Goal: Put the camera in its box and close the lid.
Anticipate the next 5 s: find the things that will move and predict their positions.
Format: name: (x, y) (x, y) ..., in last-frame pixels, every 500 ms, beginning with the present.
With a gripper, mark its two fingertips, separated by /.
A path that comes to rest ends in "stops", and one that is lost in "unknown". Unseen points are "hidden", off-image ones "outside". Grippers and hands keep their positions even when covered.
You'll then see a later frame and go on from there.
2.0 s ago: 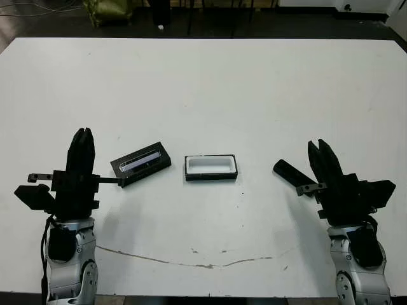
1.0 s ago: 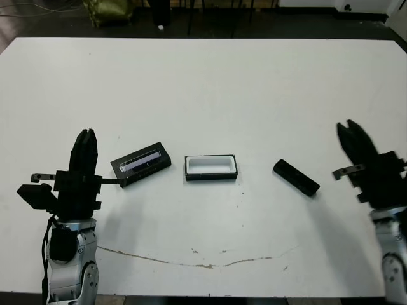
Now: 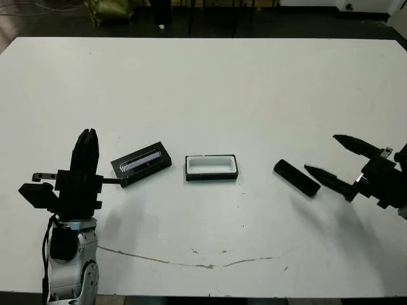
black pocket camera: (296, 177) (296, 177) (296, 177) (296, 177) (294, 181) (291, 186) (298, 159) (292, 140) (259, 144) (227, 148) (213, 152)
right gripper: (304, 165)/(333, 136) (300, 173)/(330, 144) (295, 183)/(322, 150) (291, 186)/(315, 155) (287, 189)/(304, 165) (283, 194)/(292, 176) (290, 166)/(298, 149) (284, 148)/(291, 129) (254, 153)/(256, 134) (224, 159)/(222, 138) (210, 163)/(207, 142)

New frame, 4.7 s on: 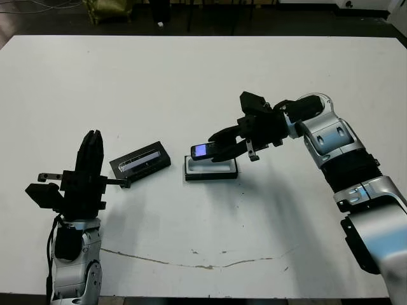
black pocket camera: (214, 149) (212, 154) (210, 159) (207, 164) stops
left gripper: (92, 130)/(98, 130) (92, 131)/(99, 131) (93, 132)/(99, 132) (93, 133)/(100, 133) (94, 133)/(100, 133) (94, 133)/(100, 133) (84, 128)/(91, 128) (78, 120)/(85, 120) (94, 103)/(104, 111) (117, 116)/(134, 146) (125, 135)/(137, 173)
right gripper: (212, 161)/(208, 140) (210, 164)/(206, 144) (208, 168)/(204, 148) (205, 171)/(202, 152) (203, 171)/(202, 139) (200, 170)/(202, 125) (237, 140)/(251, 108) (278, 119)/(299, 102) (328, 137)/(336, 134) stops

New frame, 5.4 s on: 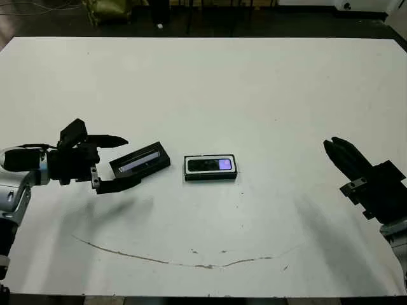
black box lid: (141, 164) (141, 164) (141, 164) (147, 159) (157, 150) (168, 142) (177, 145) (186, 157) (202, 159) (207, 158) (211, 161)
left gripper: (128, 142)/(142, 180) (128, 150)/(141, 187) (129, 153)/(141, 186) (134, 148)/(146, 176) (144, 139)/(153, 166) (154, 131)/(161, 156) (164, 134)/(170, 159) (174, 145)/(179, 170) (188, 149)/(194, 173) (194, 151)/(201, 178) (197, 151)/(204, 179)

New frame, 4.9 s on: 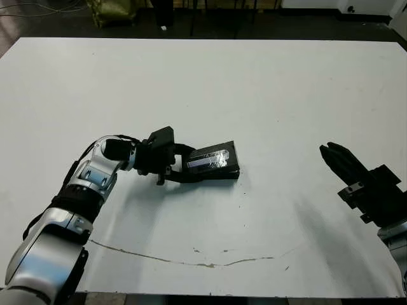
left gripper: (197, 151)/(204, 179) (198, 151)/(204, 180) (198, 151)/(204, 180) (199, 151)/(204, 180) (200, 152)/(205, 180) (206, 151)/(205, 183) (208, 151)/(201, 191) (206, 128)/(203, 172) (188, 106)/(186, 157) (202, 122)/(203, 149) (218, 141)/(224, 144)
right gripper: (320, 146)/(328, 142) (319, 147)/(326, 144) (318, 147)/(325, 144) (317, 147)/(325, 144) (316, 148)/(323, 145) (316, 146)/(325, 142) (317, 143)/(325, 140) (316, 144)/(323, 140) (314, 145)/(322, 141) (313, 146)/(321, 143) (312, 148)/(320, 144)

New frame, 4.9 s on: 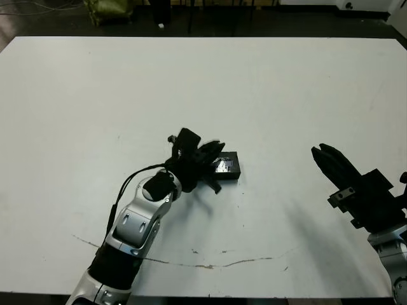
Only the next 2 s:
left gripper: (219, 141)/(225, 144) (215, 143)/(220, 146) (201, 143)/(206, 146) (148, 132)/(154, 133) (95, 120)/(103, 121)
right gripper: (312, 147)/(320, 144) (312, 149)/(320, 145) (313, 149)/(320, 145) (318, 143)/(326, 140) (323, 138)/(332, 136)

